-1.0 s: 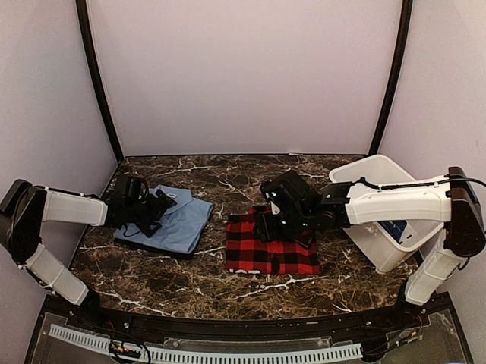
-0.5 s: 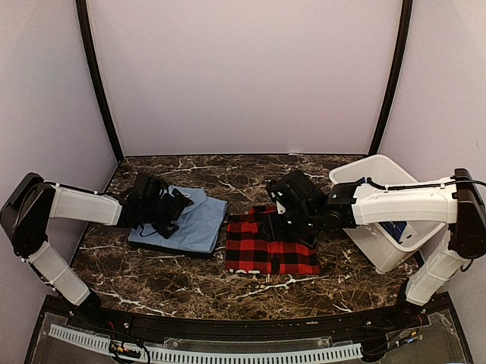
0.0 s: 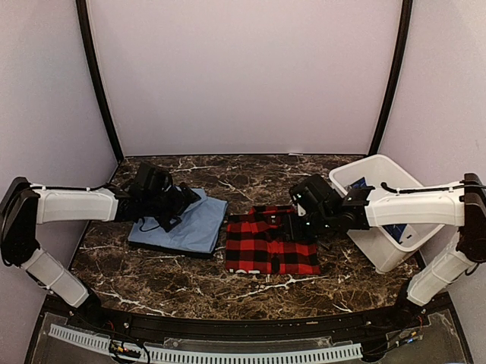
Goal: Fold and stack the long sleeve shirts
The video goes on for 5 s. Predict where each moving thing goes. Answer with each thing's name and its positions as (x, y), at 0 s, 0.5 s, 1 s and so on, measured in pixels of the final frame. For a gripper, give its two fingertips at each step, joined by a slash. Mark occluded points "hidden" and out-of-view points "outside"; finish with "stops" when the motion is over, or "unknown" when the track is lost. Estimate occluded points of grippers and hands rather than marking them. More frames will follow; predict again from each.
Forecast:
red and black plaid shirt: (273, 241) (273, 241) (273, 241) (273, 241) (265, 234) (249, 219) (224, 205) (185, 202) (177, 211) (178, 216) (178, 216)
robot's left gripper: (181, 219)/(199, 198) (212, 219)/(236, 210) (220, 243)/(242, 240) (230, 245)/(247, 243) (243, 243)/(245, 243) (248, 219)/(250, 219) (204, 188)/(206, 188) (161, 187)/(162, 186) (150, 203)/(154, 201) (136, 210)/(154, 204) (123, 192)/(149, 184)
robot's right gripper: (281, 232)/(297, 230) (303, 237)/(319, 237) (306, 243)/(322, 243) (303, 244)/(316, 245) (305, 245)/(305, 245) (295, 223)/(296, 223) (246, 203)/(247, 203) (203, 203)/(204, 203) (201, 218)/(205, 219) (218, 223)/(231, 227) (226, 200)/(249, 203)

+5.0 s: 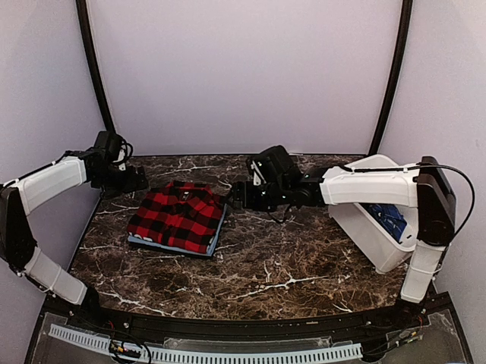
red and black plaid shirt: (178, 216) (178, 216) (178, 216) (178, 216) (178, 216) (163, 200) (143, 179) (137, 172) stops
light blue folded shirt: (180, 221) (180, 221) (180, 221) (180, 221) (180, 220) (165, 205) (145, 184) (139, 177) stops
black folded shirt: (179, 227) (179, 227) (179, 227) (179, 227) (179, 226) (165, 211) (145, 189) (139, 182) stops
robot's left gripper: (123, 192)/(149, 184) (164, 212)/(192, 205) (189, 263)/(220, 250) (208, 273)/(235, 255) (192, 258)/(215, 238) (178, 236)/(199, 217) (155, 212)/(175, 196) (149, 200)/(170, 186) (169, 188)/(193, 176) (205, 177)/(234, 173) (201, 161)/(229, 160)
robot's right gripper: (226, 200)/(249, 203) (246, 180)/(276, 182) (273, 172)/(304, 174) (307, 162)/(335, 167) (313, 166)/(340, 170) (308, 172)/(335, 175) (303, 175)/(331, 180) (299, 181)/(328, 185) (292, 179)/(322, 183) (289, 171)/(320, 176) (288, 170)/(318, 176)

